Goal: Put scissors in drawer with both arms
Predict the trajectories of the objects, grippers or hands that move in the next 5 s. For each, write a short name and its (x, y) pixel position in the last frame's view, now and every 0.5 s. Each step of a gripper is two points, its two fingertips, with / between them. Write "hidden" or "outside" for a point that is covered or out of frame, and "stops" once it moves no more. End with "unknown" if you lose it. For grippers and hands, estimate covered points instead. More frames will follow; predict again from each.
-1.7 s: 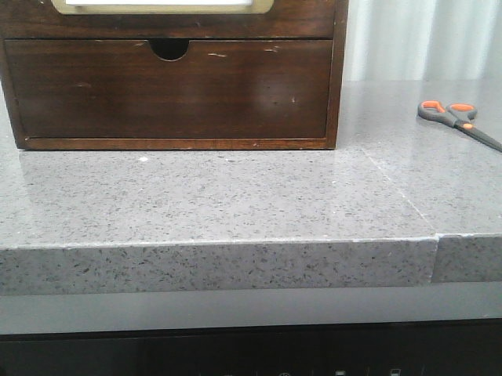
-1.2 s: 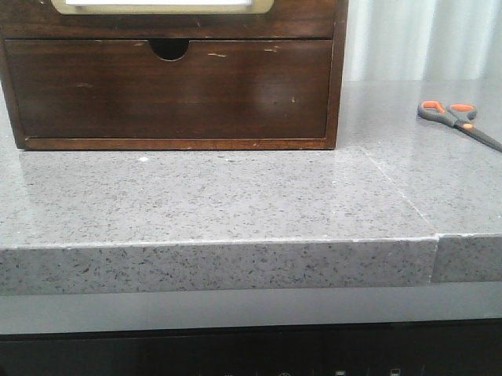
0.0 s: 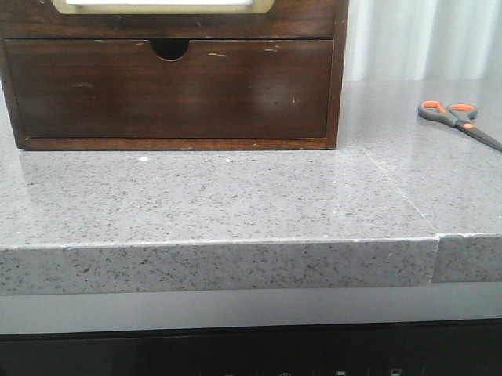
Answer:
wooden drawer with white handle: (167, 17) (167, 17) (167, 17) (167, 17) (167, 17) (167, 17) (167, 17) (167, 17) (173, 20) (182, 25) (189, 31)
left gripper: outside outside outside outside outside (44, 54)/(38, 50) (81, 41)/(76, 37) (105, 26)/(99, 21) (85, 22)/(78, 16) (50, 33)/(42, 24) (28, 53)/(19, 36)

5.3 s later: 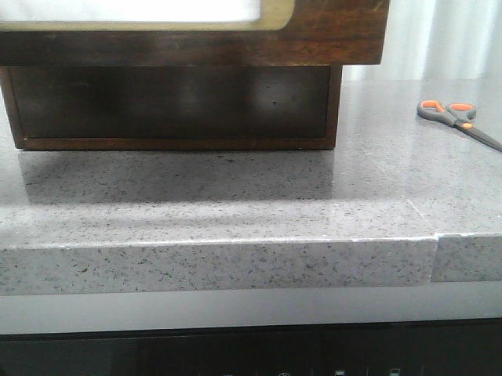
right gripper: outside outside outside outside outside (473, 113)/(483, 115) (471, 123)/(483, 123) (469, 132)/(482, 131) outside outside outside

